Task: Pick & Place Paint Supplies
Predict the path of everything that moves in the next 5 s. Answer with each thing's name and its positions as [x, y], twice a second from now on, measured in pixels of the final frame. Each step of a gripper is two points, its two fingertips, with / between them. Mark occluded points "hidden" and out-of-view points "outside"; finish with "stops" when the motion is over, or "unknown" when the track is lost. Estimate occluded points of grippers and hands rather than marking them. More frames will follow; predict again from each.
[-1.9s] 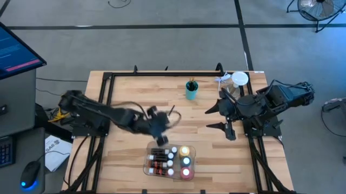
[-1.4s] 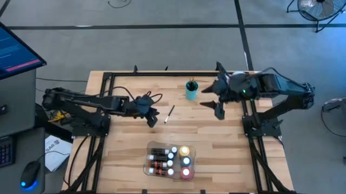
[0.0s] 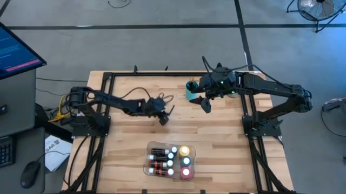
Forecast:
black-handled paintbrush: [170, 114] [170, 114] [171, 116] [171, 119] [171, 122] stops
robot's left gripper: [166, 109]/[168, 112] [172, 108]/[175, 111] [173, 115]/[175, 119] [174, 122]/[176, 126] [174, 113]/[176, 117] [146, 104]/[150, 106] [139, 105]/[141, 107] [145, 112]/[146, 115] [149, 117]/[149, 120] stops
robot's right gripper: [189, 101]/[191, 93] [188, 101]/[190, 93] [188, 102]/[190, 93] [188, 102]/[190, 93] [181, 109]/[183, 101] [170, 125]/[171, 117] [164, 124]/[165, 117] [160, 122]/[161, 115] stops

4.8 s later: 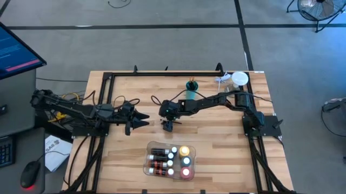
black-handled paintbrush: [171, 122] [171, 123] [172, 124] [172, 124] [171, 116] [173, 85] [184, 75] [194, 76] [197, 76] [193, 80] [191, 83]
robot's left gripper: [149, 118]/[149, 121] [149, 118]/[149, 121] [149, 118]/[149, 121] [149, 116]/[149, 120] [149, 113]/[149, 117] [149, 112]/[149, 116] [149, 113]/[149, 116] [149, 113]/[149, 115] [149, 109]/[150, 111] [152, 111]/[153, 114] [152, 112]/[154, 115]
robot's right gripper: [161, 123]/[162, 116] [162, 124]/[163, 118] [163, 126]/[163, 124] [164, 125]/[164, 125] [162, 118]/[162, 118] [161, 88]/[161, 88] [183, 65]/[183, 65] [193, 69]/[193, 69] [197, 70]/[197, 70] [190, 74]/[190, 74] [189, 76]/[189, 75]

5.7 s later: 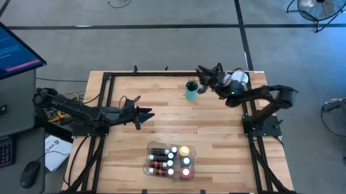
robot's left gripper: [152, 110]/[153, 112] [141, 86]/[140, 88] [144, 85]/[143, 88] [148, 84]/[148, 88] [159, 104]/[159, 107] [162, 126]/[163, 128] [163, 134]/[165, 136] [162, 138]/[164, 138] [160, 144]/[163, 144] [159, 147]/[161, 147] [158, 148]/[161, 148]
robot's right gripper: [195, 70]/[197, 67] [216, 63]/[217, 60] [214, 81]/[214, 77] [220, 78]/[219, 75] [213, 87]/[214, 85] [202, 112]/[203, 109] [196, 125]/[197, 122] [196, 136]/[198, 135] [191, 142]/[192, 140] [191, 146]/[193, 144] [193, 149]/[194, 148]

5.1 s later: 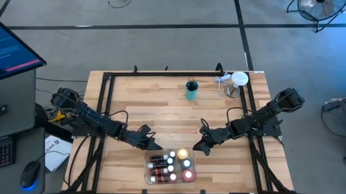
clear plastic tray of paints: [170, 166] [170, 167] [170, 167] [170, 169] [169, 170] [168, 172] stops
robot's left gripper: [158, 149]/[161, 149] [159, 148]/[161, 148] [158, 151]/[160, 151] [159, 149]/[161, 149] [158, 148]/[161, 148] [158, 148]/[161, 148] [158, 148]/[161, 149] [162, 140]/[164, 141] [165, 136]/[167, 137] [166, 132]/[168, 134] [166, 132]/[168, 133]
robot's right gripper: [193, 150]/[193, 148] [193, 153]/[194, 151] [195, 155]/[195, 153] [191, 146]/[192, 144] [187, 146]/[188, 145] [185, 151]/[186, 149] [188, 156]/[189, 154] [191, 142]/[191, 139] [208, 122]/[208, 118] [217, 120]/[216, 117] [220, 115]/[220, 112]

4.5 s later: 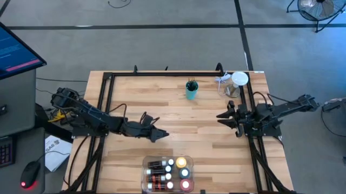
robot's left gripper: [166, 132]/[168, 134] [166, 132]/[168, 133] [167, 132]/[168, 133] [168, 129]/[169, 130] [164, 116]/[163, 120] [135, 108]/[134, 113] [127, 111]/[125, 116] [132, 116]/[130, 120] [136, 118]/[135, 123] stops
robot's right gripper: [217, 120]/[216, 117] [220, 115]/[220, 112] [219, 115]/[219, 111] [217, 110]/[217, 108] stops

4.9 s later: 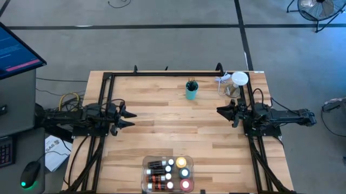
robot's left gripper: [136, 118]/[135, 122] [136, 117]/[135, 122] [136, 117]/[135, 122] [136, 117]/[135, 122] [136, 117]/[135, 121] [136, 113]/[135, 117] [136, 112]/[135, 116] [136, 111]/[135, 114] [135, 107]/[135, 111] [135, 110]/[135, 110] [136, 111]/[136, 111]

